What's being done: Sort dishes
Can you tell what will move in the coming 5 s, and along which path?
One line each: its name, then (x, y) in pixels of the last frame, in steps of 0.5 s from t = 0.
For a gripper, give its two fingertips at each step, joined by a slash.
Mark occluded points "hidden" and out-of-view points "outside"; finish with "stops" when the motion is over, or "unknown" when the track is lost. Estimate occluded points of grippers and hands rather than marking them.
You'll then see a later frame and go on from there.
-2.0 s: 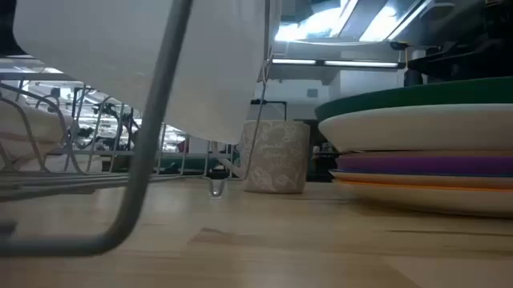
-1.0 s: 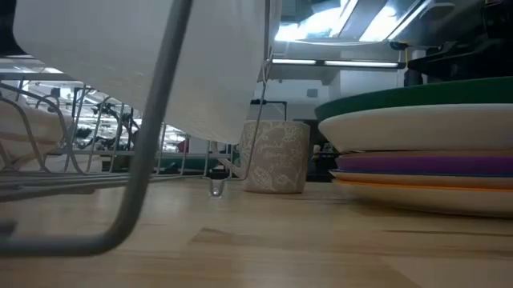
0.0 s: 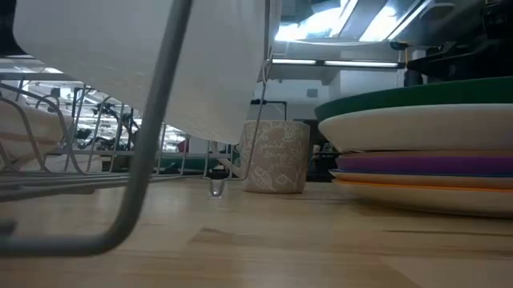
green plate: (433, 101) (433, 101) (433, 101) (433, 101) (433, 101) (433, 101) (433, 101) (433, 101) (434, 100) (437, 98) (422, 101)
large white plate: (436, 128) (436, 128) (436, 128) (436, 128) (436, 128) (436, 128) (436, 128) (436, 128) (436, 128) (436, 128) (425, 127)
right gripper: (409, 63)/(409, 67) (408, 64)/(408, 68) (419, 58)/(409, 68) (429, 28)/(411, 51) (421, 8)/(408, 35) (410, 34)/(408, 57) (409, 54)/(403, 77) (420, 77)/(410, 86) (427, 96)/(415, 96) (417, 106)/(411, 110) (405, 97)/(405, 103)

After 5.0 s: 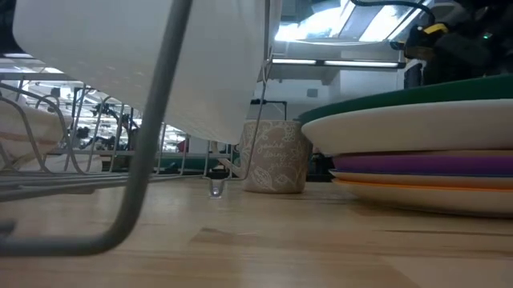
green plate: (422, 101) (412, 98) (410, 97) stops
cream striped dish towel: (24, 138) (24, 138) (24, 138) (24, 138) (24, 138) (24, 138) (24, 136) (23, 133) (20, 110) (29, 72) (51, 100)
left gripper: (52, 50)/(52, 44) (46, 38)/(46, 30) (47, 36)/(47, 25) (48, 34)/(48, 20) (54, 59)/(54, 34) (48, 66)/(30, 37) (42, 68)/(21, 45) (42, 76)/(34, 62) (42, 54)/(43, 51) (36, 4)/(38, 1) outside
right gripper: (405, 97)/(405, 103) (387, 92)/(390, 98) (385, 89)/(388, 96) (383, 86)/(386, 93) stops

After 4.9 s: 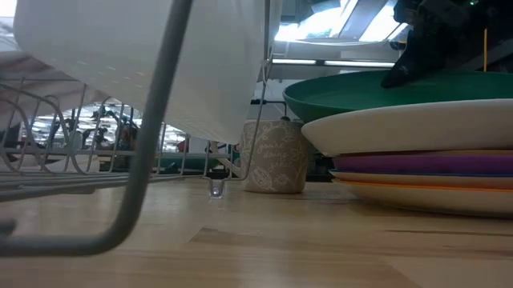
green plate: (408, 96) (406, 94) (406, 74) (400, 45) (382, 25) (350, 10) (339, 17) (327, 24) (318, 20) (305, 12) (261, 21)
cream striped dish towel: (48, 90) (61, 143) (64, 154) stops
right gripper: (382, 86)/(386, 92) (380, 82)/(383, 89) (375, 57)/(379, 63) (367, 24)/(370, 31) (359, 4)/(362, 10) outside outside outside outside outside outside

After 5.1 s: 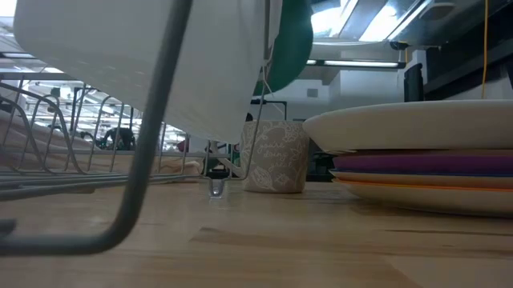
green plate: (250, 24) (240, 26) (243, 22) (240, 23) (239, 24) (240, 34) (247, 34) (250, 34) (245, 33) (217, 28) (189, 23)
right gripper: outside outside (256, 0)/(252, 3) (254, 2)/(250, 6) (253, 2)/(249, 6) (252, 13)/(248, 16) (258, 10)/(254, 13) (261, 11)/(257, 14) (263, 13)/(259, 16) outside outside

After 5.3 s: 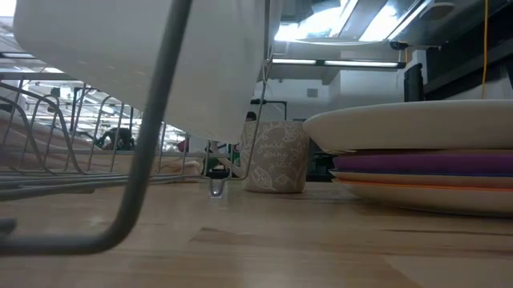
green plate: (172, 20) (130, 16) (89, 13) (75, 14) (68, 18) (57, 34) (48, 50) (44, 62) (38, 60) (34, 58) (33, 58)
wire dish rack with white holder: (120, 124) (120, 124) (120, 124) (120, 124) (120, 124) (126, 123) (135, 121) stops

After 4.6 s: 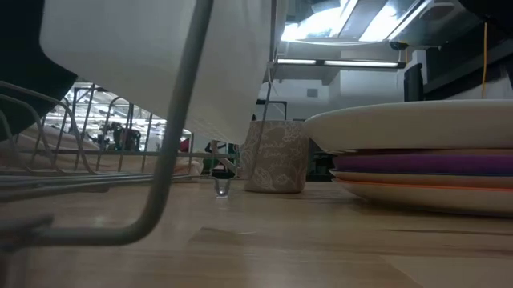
green plate: (34, 58) (33, 58) (30, 56) (16, 50) (0, 44) (0, 42) (0, 42) hidden hidden hidden hidden

